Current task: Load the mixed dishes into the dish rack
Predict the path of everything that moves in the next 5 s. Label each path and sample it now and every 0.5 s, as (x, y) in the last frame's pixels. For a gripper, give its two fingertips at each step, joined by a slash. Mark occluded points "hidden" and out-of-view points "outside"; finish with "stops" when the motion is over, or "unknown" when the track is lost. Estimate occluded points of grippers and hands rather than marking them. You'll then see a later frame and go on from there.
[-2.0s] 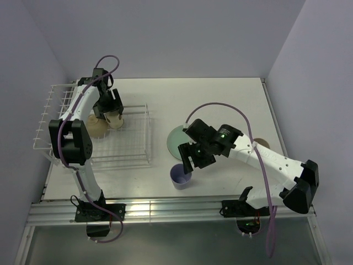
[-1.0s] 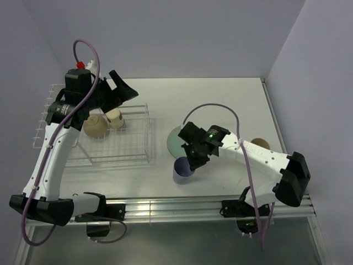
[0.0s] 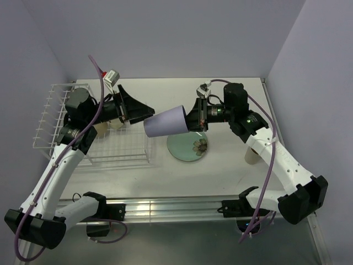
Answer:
purple cup: (167, 123) (168, 116) (163, 114) (146, 112) (135, 112) (131, 115) stops
robot's left gripper: (152, 115)/(154, 110) (160, 119)/(160, 117) (163, 118)/(163, 116) (143, 103)/(153, 97) (126, 115)/(140, 109) (122, 117)/(136, 112) (124, 117)/(138, 113) (122, 117)/(140, 112) (123, 105)/(141, 99) (128, 96)/(145, 91) (125, 98)/(143, 92)
robot's right gripper: (177, 127)/(177, 127) (174, 122)/(174, 122) (175, 116)/(174, 126) (199, 110)/(213, 118) (239, 133)/(255, 143) (245, 138)/(260, 149) (249, 140)/(264, 152) (248, 148)/(262, 161) (258, 143)/(271, 158) (261, 145)/(272, 159) (255, 157)/(259, 162)

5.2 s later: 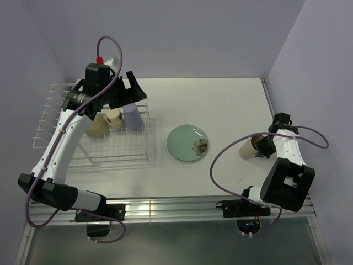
tall beige cup: (252, 147) (217, 111) (196, 99) (181, 96) (176, 98) (163, 98) (138, 106) (116, 124) (115, 131) (119, 132) (124, 134)
robot's left gripper: (127, 102)/(145, 96) (151, 100)/(161, 90) (161, 95)/(159, 83) (164, 98)/(161, 87) (166, 103)/(166, 93) (166, 108)/(166, 101) (118, 97)/(126, 89) (106, 129)/(119, 121) (105, 134)/(119, 127) (111, 134)/(124, 129) (114, 133)/(128, 128)
robot's right gripper: (256, 156)/(256, 156) (218, 113)/(219, 115) (188, 100)/(187, 101) (176, 103)/(176, 105) (170, 105)/(170, 106) (170, 103)/(173, 114) (203, 109)/(212, 122) (207, 125)/(219, 136) (208, 128)/(221, 138) (207, 132)/(221, 140) (207, 143)/(222, 150)

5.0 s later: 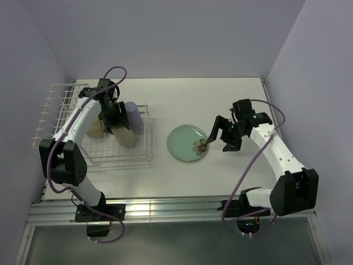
green plate with flower: (188, 143) (188, 143) (187, 143) (186, 142) (183, 140) (187, 141) (191, 143) (183, 143) (177, 142) stops
robot's left gripper: (114, 133)/(128, 129) (114, 133)/(133, 128) (110, 126)/(129, 119) (122, 124)/(136, 114) (128, 126)/(140, 115) (144, 125)/(157, 116) (152, 120)/(165, 112) (160, 121)/(172, 118) (168, 128)/(178, 126) (169, 131)/(170, 131) (170, 133)/(171, 133)
robot's right gripper: (207, 143)/(222, 150) (204, 144)/(219, 151) (200, 148)/(213, 155) (195, 151)/(199, 156) (193, 152)/(193, 152) (200, 150)/(200, 150) (205, 154)/(205, 154) (200, 154)/(200, 154) (196, 152)/(196, 152) (193, 150)/(193, 150) (184, 136)/(191, 140)

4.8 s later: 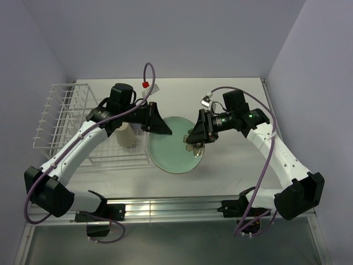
green plate with flower: (176, 145) (173, 142) (164, 135) (159, 136) (154, 136) (139, 131) (111, 107) (83, 105) (63, 115) (57, 114) (52, 116)
robot's left gripper: (170, 132)/(171, 132) (166, 128)/(167, 128) (155, 122)/(157, 122) (151, 122)/(152, 122) (146, 121)/(147, 121) (122, 102)/(136, 103) (57, 113)/(74, 104) (54, 130)/(66, 127) (69, 128)/(78, 126) (69, 131)/(76, 131) (74, 131)/(80, 131)
robot's right gripper: (187, 140)/(191, 143) (183, 136)/(189, 139) (178, 134)/(184, 135) (172, 131)/(173, 130) (166, 130)/(167, 129) (157, 124)/(158, 123) (125, 100)/(126, 99) (96, 98)/(97, 95) (75, 110)/(77, 108) (69, 110)/(70, 107) (65, 112)/(66, 110)

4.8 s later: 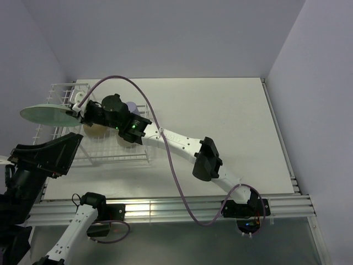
green plate with flower: (53, 115) (50, 117) (48, 118) (47, 120) (47, 123) (47, 127) (47, 131) stops
robot's left gripper: (74, 131)/(80, 131) (74, 132)/(79, 133) (73, 133)/(78, 134) (74, 134)/(79, 135) (75, 135)/(80, 135) (75, 135)/(80, 135) (77, 136)/(82, 136) (75, 139)/(80, 140) (77, 138)/(83, 138) (84, 136)/(93, 132) (99, 132)/(109, 125)
robot's right gripper: (66, 112)/(67, 109) (63, 115)/(64, 113) (62, 116)/(64, 113) (56, 114)/(59, 106) (53, 119)/(60, 103) (53, 125)/(60, 107) (56, 139)/(62, 121) (58, 138)/(64, 118) (72, 147)/(77, 127) (114, 141)/(126, 122) (170, 167)/(185, 156)

